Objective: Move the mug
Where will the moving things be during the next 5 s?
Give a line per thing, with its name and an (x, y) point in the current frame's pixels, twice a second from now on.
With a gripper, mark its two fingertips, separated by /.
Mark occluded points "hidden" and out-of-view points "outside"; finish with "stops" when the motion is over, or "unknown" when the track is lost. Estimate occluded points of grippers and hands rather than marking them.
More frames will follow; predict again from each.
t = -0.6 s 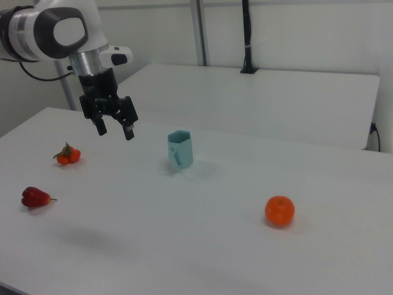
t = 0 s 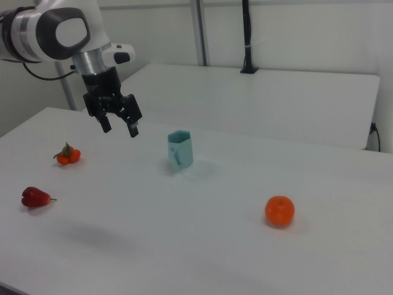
light teal hexagonal mug: (181, 150) (181, 150) (181, 150) (181, 150) (180, 149) (180, 147) (179, 147) (160, 159) (145, 175) (141, 194) (137, 200)
gripper: (135, 136)/(110, 132) (155, 128)/(131, 125) (172, 135)/(149, 132) (182, 148)/(159, 145) (183, 158)/(163, 155) (178, 161)/(168, 159) (176, 158)/(171, 157) (163, 156)/(157, 155) (134, 192)/(128, 191) (133, 206)/(127, 204) (134, 213)/(116, 207)

